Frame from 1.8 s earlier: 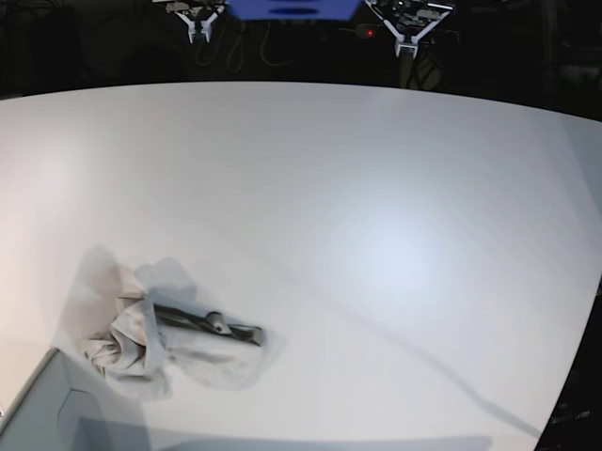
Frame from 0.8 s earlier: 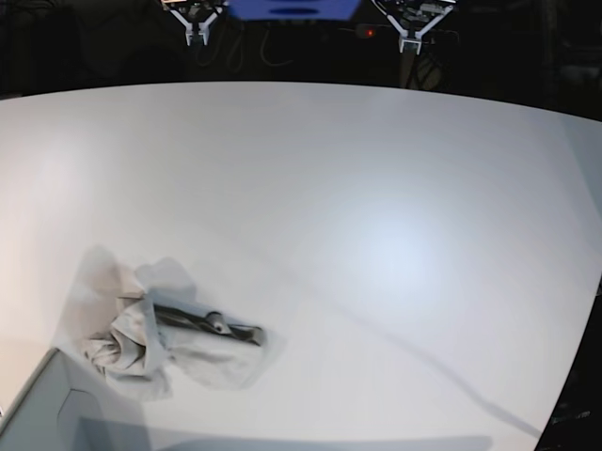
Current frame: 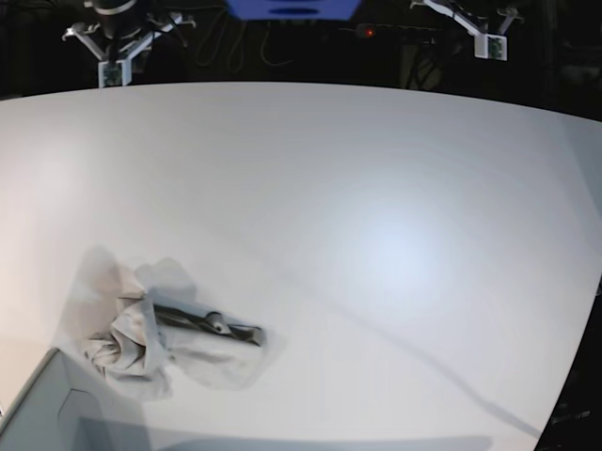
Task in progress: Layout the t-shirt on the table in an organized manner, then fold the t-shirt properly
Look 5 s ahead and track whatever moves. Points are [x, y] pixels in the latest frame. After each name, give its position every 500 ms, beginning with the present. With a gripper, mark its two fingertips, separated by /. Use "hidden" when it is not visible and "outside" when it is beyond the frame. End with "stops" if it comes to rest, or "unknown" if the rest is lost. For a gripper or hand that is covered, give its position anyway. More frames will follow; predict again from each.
grey t-shirt: [167, 340] [167, 340] [167, 340] [167, 340] [163, 325] [157, 287] [152, 256] [156, 252] [156, 248] [153, 244] [150, 241]
robot's left gripper: [453, 50]/[452, 50] [487, 132]/[468, 133] [497, 150]/[451, 152] [497, 153]/[451, 155] [499, 197]/[452, 201] [418, 252]/[371, 250] [384, 303]/[337, 306] [323, 316]/[279, 322] [289, 290]/[259, 285] [267, 273]/[267, 273] [390, 261]/[367, 263]
robot's right gripper: [142, 67]/[140, 67] [150, 213]/[140, 213] [168, 312]/[132, 309] [141, 326]/[110, 323] [118, 327]/[116, 327] [97, 297]/[95, 297] [4, 241]/[2, 240] [24, 214]/[23, 213] [47, 195]/[45, 194] [53, 159]/[44, 156] [52, 179]/[16, 162]

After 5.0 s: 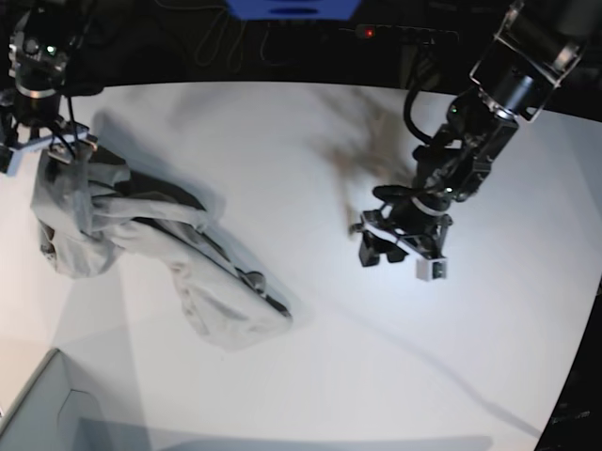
grey t-shirt: [150, 241] [149, 239] [152, 237] [169, 231] [187, 225] [190, 224] [208, 227] [244, 233] [260, 234] [272, 232] [294, 226]
robot's left gripper: [390, 261]/[367, 263] [429, 253]/[408, 257] [441, 258]/[420, 264] [437, 258]/[416, 265] [421, 251]/[382, 261] [375, 246]/[331, 253] [359, 271]/[357, 271] [442, 269]/[441, 270] [448, 249]/[446, 249] [490, 256]/[489, 257] [537, 275]/[536, 275]
robot's right gripper: [52, 179]/[16, 162] [216, 270]/[173, 274] [246, 276]/[214, 287] [285, 263]/[282, 264] [303, 228]/[277, 240] [240, 219]/[211, 227] [133, 215]/[102, 215] [134, 207]/[92, 205] [164, 216]/[136, 217] [131, 193]/[129, 194] [90, 197]/[87, 197]

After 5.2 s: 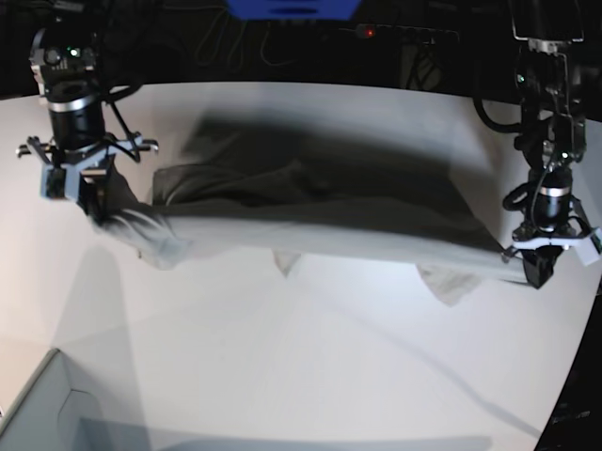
grey t-shirt: [303, 224] [302, 288] [299, 335] [278, 293] [269, 271] [320, 312] [299, 356] [280, 365] [293, 287] [305, 302] [303, 299]
robot's left gripper: [538, 282]/[537, 283] [509, 403]/[508, 404] [512, 389]/[511, 390] [524, 314]/[523, 315] [533, 267]/[532, 268] [549, 361]/[549, 362] [565, 436]/[564, 437] [568, 431]/[567, 432] [534, 339]/[533, 340] [533, 325]/[532, 326] [535, 293]/[523, 321]
robot's right gripper: [98, 218]/[96, 218] [73, 441]/[70, 440] [74, 407]/[72, 407] [11, 351]/[8, 351] [34, 365]/[31, 365] outside outside outside outside outside [150, 394]/[124, 390]

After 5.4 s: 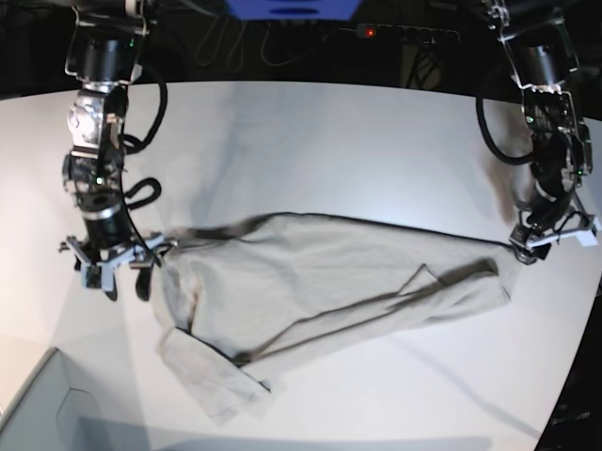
grey t-shirt: [301, 297] [301, 297] [301, 297] [301, 297] [293, 290] [286, 283] [292, 279] [288, 291] [313, 288] [320, 287] [318, 287]
robot's left gripper: [540, 234]/[526, 261] [523, 249]/[514, 264] [532, 269]/[532, 269] [531, 259]/[530, 261] [530, 229]/[512, 256] [501, 252]/[492, 266] [499, 251]/[499, 252] [542, 295]/[541, 296] [537, 272]/[536, 273] stops
robot's right gripper: [144, 302]/[117, 301] [125, 218]/[99, 218] [166, 243]/[133, 242] [176, 263]/[144, 261] [144, 252]/[142, 252] [141, 243]/[140, 243] [131, 253]/[130, 254] [97, 321]/[96, 321] [136, 343]/[134, 343] [164, 358]/[137, 363] [192, 264]/[157, 274]

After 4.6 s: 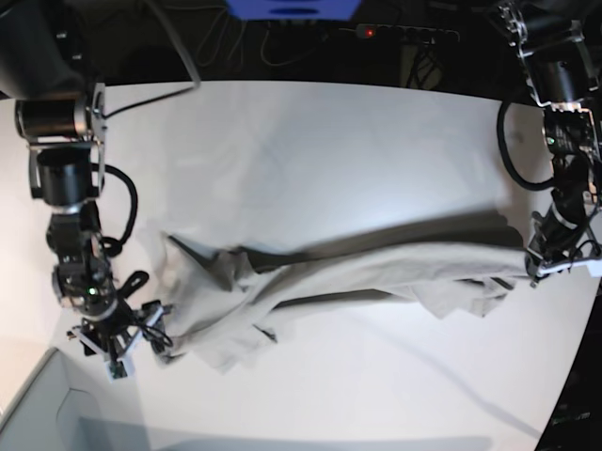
grey t-shirt: [320, 287] [318, 287] [318, 287] [309, 275] [301, 264] [299, 261] [299, 261] [299, 261] [297, 263] [295, 266] [293, 271]
robot's left gripper: [537, 272]/[537, 274] [535, 270]/[534, 272] [534, 266]/[533, 267] [535, 271]/[534, 272] [542, 251]/[528, 276] [513, 200]/[498, 224] [504, 235]/[496, 247] [504, 213]/[487, 240] [492, 224]/[492, 225] [502, 257]/[502, 257] [495, 291]/[495, 292]
robot's right gripper: [161, 348]/[129, 355] [189, 250]/[154, 257] [178, 255]/[175, 255] [108, 236]/[107, 236] [102, 230]/[101, 230] [99, 253]/[98, 253] [100, 251]/[99, 251] [100, 251]/[99, 251] [100, 251]/[99, 251] [99, 254]/[98, 254] [95, 283]/[94, 283]

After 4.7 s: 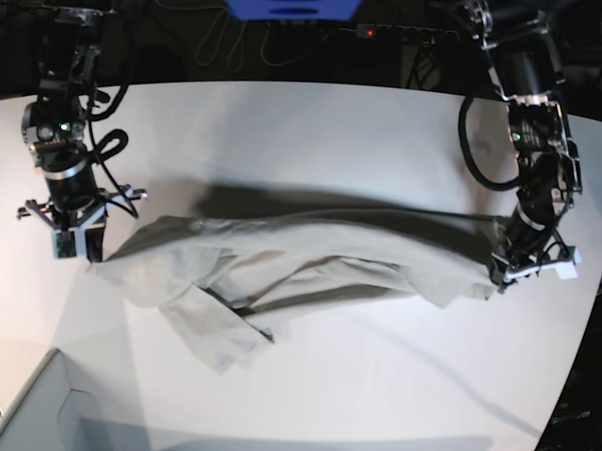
grey t-shirt: [293, 271] [293, 271] [292, 272] [292, 272] [292, 272] [292, 272] [292, 272] [292, 272] [293, 248] [292, 220] [294, 201]
robot's left gripper: [501, 280]/[500, 280] [494, 289]/[492, 295] [499, 294]/[489, 317] [488, 252]/[477, 274] [483, 267]/[473, 289] [478, 265]/[471, 281] [476, 281]/[476, 282] [496, 299]/[496, 299] [534, 202]/[534, 203] [530, 115]/[530, 116] [534, 120]/[534, 120]
robot's right gripper: [98, 260]/[97, 260] [92, 296]/[91, 296] [96, 299]/[95, 299] [97, 297]/[96, 297] [97, 292]/[96, 292] [97, 292]/[96, 292] [98, 285]/[97, 285] [96, 282]/[95, 282] [76, 222]/[75, 222] [75, 159]/[74, 159] [115, 98]/[113, 99]

